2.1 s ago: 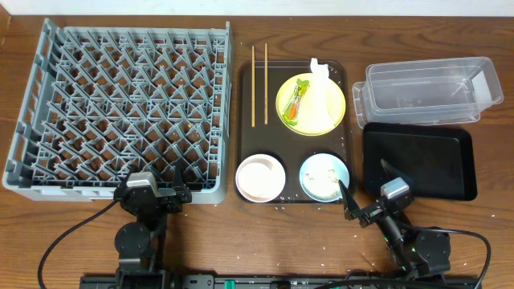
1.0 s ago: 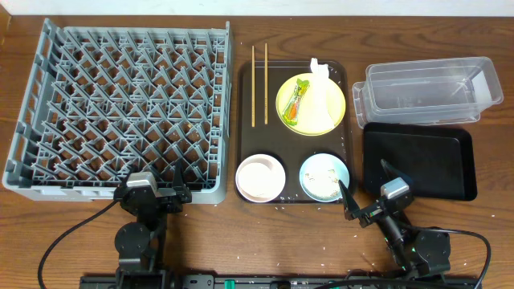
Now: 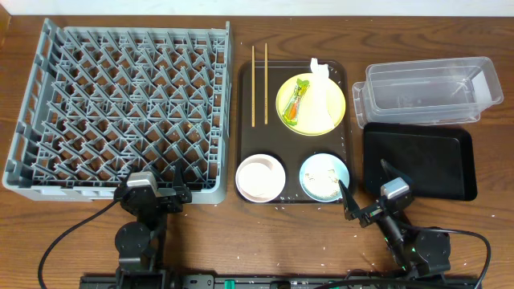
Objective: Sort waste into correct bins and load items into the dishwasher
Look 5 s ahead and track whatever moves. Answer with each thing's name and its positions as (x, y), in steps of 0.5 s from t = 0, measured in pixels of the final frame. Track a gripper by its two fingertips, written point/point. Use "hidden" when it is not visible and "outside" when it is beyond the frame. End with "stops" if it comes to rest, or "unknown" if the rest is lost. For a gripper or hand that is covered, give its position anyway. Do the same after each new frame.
white crumpled napkin: (322, 92) (322, 92) (322, 92) (322, 92) (322, 92) (322, 92) (322, 92) (325, 88) (332, 76) (396, 86) (414, 103)
robot's left gripper: (137, 165)/(178, 161) (137, 165)/(178, 161) (137, 165)/(178, 161) (144, 158)/(182, 156) (134, 133)/(178, 128) (153, 129)/(194, 125) (156, 132)/(196, 129) stops
robot's right gripper: (341, 181)/(380, 162) (342, 180)/(382, 161) (342, 180)/(382, 161) (345, 175)/(387, 156) (354, 134)/(399, 118) (320, 96)/(356, 88) (302, 101)/(333, 96) (310, 97)/(326, 96) (334, 85)/(334, 85) (410, 73)/(417, 81) (319, 67)/(336, 69)

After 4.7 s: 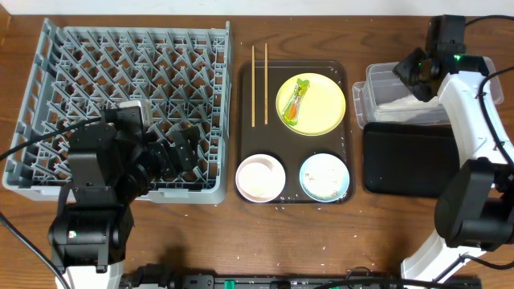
green and orange snack wrapper: (296, 101) (296, 101) (302, 100) (354, 97) hidden (395, 89) (395, 89) hidden hidden (395, 89) (395, 89)
white cup: (259, 178) (259, 178) (259, 178) (259, 178) (259, 178) (259, 178) (259, 178) (266, 138) (267, 103) (243, 122) (240, 121)
robot's left gripper: (156, 133)/(196, 130) (157, 140)/(197, 136) (158, 143)/(198, 138) (158, 143)/(198, 138) (158, 143)/(198, 138) (158, 146)/(198, 141) (158, 145)/(198, 142) (157, 136)/(198, 134) (219, 117)/(240, 121) (238, 127)/(243, 133) (237, 123)/(242, 130)
robot's right gripper: (402, 70)/(414, 84) (285, 88)/(302, 86) (305, 98)/(305, 98) (405, 76)/(405, 76) (355, 66)/(373, 73) (283, 106)/(300, 103) (262, 169)/(275, 158) (273, 173)/(273, 173) (280, 90)/(280, 90) (245, 113)/(245, 113) (244, 113)/(244, 113)

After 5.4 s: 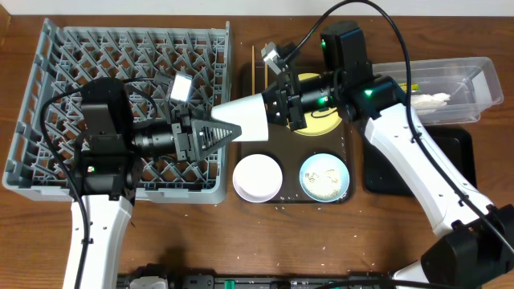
white cup: (240, 119) (232, 125) (231, 122) (230, 120) hidden (129, 170) hidden hidden hidden hidden hidden
light blue bowl: (324, 177) (324, 177) (324, 177) (324, 177) (324, 177) (324, 177) (324, 177) (324, 177) (328, 174) (350, 150) (383, 126)
rice and food scraps: (324, 180) (324, 180) (324, 180) (324, 180) (324, 180) (324, 180) (324, 180) (324, 180) (327, 176) (351, 157) (387, 145)
robot's left gripper: (236, 120)/(242, 128) (236, 115)/(244, 126) (237, 118)/(243, 127) (185, 134)/(204, 127) (101, 178)/(124, 160) (113, 177)/(139, 152) (147, 149)/(177, 136) (187, 156)/(219, 160) stops
robot's right gripper: (243, 114)/(243, 114) (238, 118)/(238, 118) (237, 115)/(237, 115) (285, 97)/(300, 89) (301, 107)/(322, 102) (302, 108)/(323, 103) (277, 111)/(295, 105) (297, 157)/(309, 157) (303, 176)/(303, 176) (322, 136)/(322, 136) (386, 127)/(386, 127)

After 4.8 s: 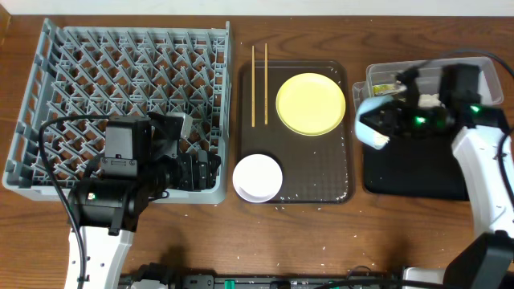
light blue bowl: (375, 122) (394, 131) (391, 137) (373, 140) (356, 144) (338, 151) (321, 158) stops
rice and food scraps: (380, 136) (399, 159) (406, 168) stops
robot's left gripper: (186, 156)/(218, 160) (186, 156)/(219, 160) (186, 153)/(219, 157) (186, 150)/(219, 154) (186, 148)/(218, 153) (183, 134)/(213, 135) (236, 90)/(264, 94) (256, 77)/(274, 81) (265, 79)/(278, 81) (267, 84)/(271, 85) (261, 54)/(275, 57)
robot's right gripper: (364, 118)/(364, 118) (399, 133)/(399, 133) (406, 129)/(406, 129) (401, 129)/(401, 129) (341, 143)/(341, 143) (301, 174)/(322, 168) (352, 109)/(379, 115) (351, 116)/(376, 123) (352, 121)/(375, 128) (353, 124)/(375, 130) (353, 127)/(375, 133)

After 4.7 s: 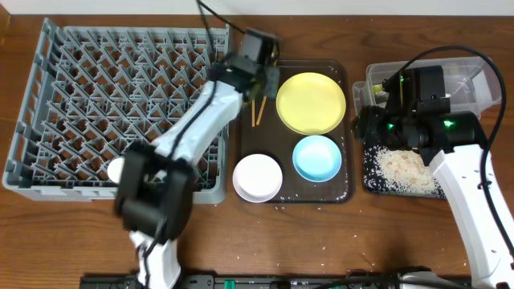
wooden chopstick: (267, 85) (268, 85) (268, 85) (266, 82) (222, 91) (218, 104) hidden hidden hidden hidden (219, 107)
wooden chopstick: (253, 86) (253, 86) (253, 86) (253, 86) (253, 86) (253, 86) (253, 86) (253, 86) (254, 87) (229, 77) (213, 103)
robot's left gripper: (266, 71)/(267, 71) (265, 67)/(279, 71) (266, 82)/(272, 84) (266, 82)/(268, 82) (214, 82)/(215, 83) (208, 100)/(217, 100) (255, 80)/(272, 83) (243, 94)/(257, 96) (254, 96)/(255, 96) (214, 87)/(216, 87) (199, 94)/(218, 94)

